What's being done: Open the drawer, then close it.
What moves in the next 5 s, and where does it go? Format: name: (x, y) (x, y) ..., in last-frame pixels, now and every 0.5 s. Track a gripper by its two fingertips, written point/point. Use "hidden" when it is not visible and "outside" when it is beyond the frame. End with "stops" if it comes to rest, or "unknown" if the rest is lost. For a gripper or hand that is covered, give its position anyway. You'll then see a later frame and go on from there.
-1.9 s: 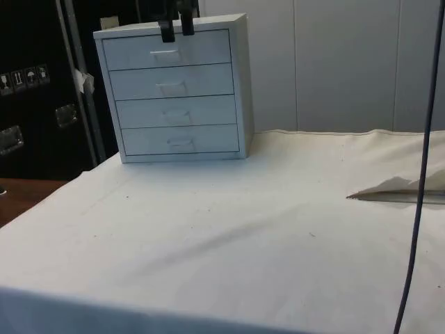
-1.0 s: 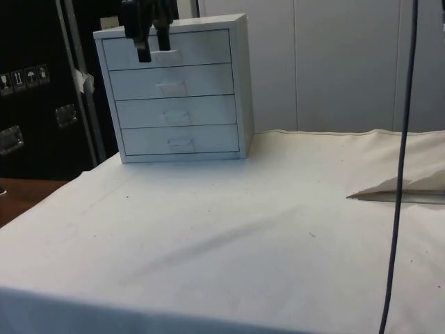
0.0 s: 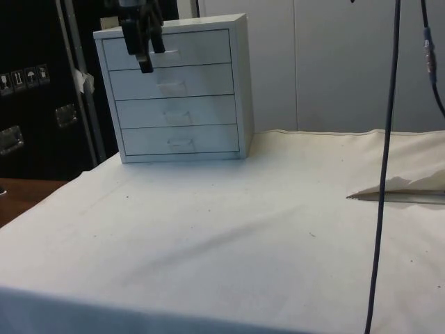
white metal drawer: (168, 50) (168, 50) (168, 50) (168, 50) (168, 50) (168, 50) (167, 50) (164, 49) (160, 48) (156, 48) (152, 49)
black robot gripper: (147, 72)/(160, 52) (151, 68)/(161, 46) (152, 67)/(161, 43) (153, 67)/(161, 41) (154, 70)/(162, 43) (157, 72)/(163, 47) (158, 65)/(161, 51) (156, 59)/(158, 49) (151, 56)/(152, 48) (144, 57)/(146, 48) (137, 59)/(139, 50)

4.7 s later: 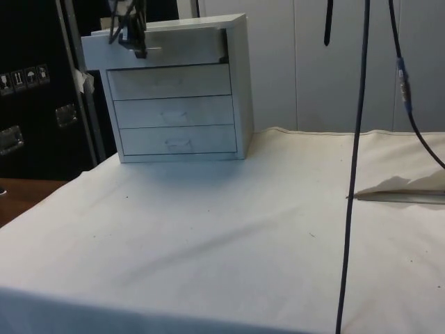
white metal drawer: (154, 48) (150, 50) (146, 52) (146, 59) (150, 69) (152, 73) (152, 73) (152, 73) (152, 73) (152, 71) (153, 64)
black robot gripper: (142, 57)/(143, 49) (134, 60)/(135, 52) (126, 63)/(128, 55) (121, 69)/(125, 52) (117, 78)/(125, 47) (114, 99)/(123, 61) (113, 113)/(121, 86) (120, 111)/(123, 100) (134, 102)/(136, 96) (144, 91)/(145, 85) (147, 77)/(148, 72)

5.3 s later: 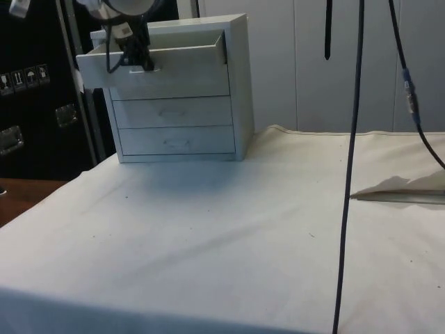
white metal drawer: (154, 60) (156, 58) (158, 56) (160, 54) (162, 53) (164, 51) (163, 51) (161, 52) (165, 51) stops
black robot gripper: (149, 70)/(151, 65) (154, 65)/(155, 60) (158, 60)/(159, 55) (162, 55)/(163, 50) (165, 53)/(167, 48) (169, 51)/(170, 46) (164, 52)/(166, 47) (161, 53)/(163, 48) (169, 49)/(170, 44) (161, 38)/(163, 33) (150, 40)/(152, 33)

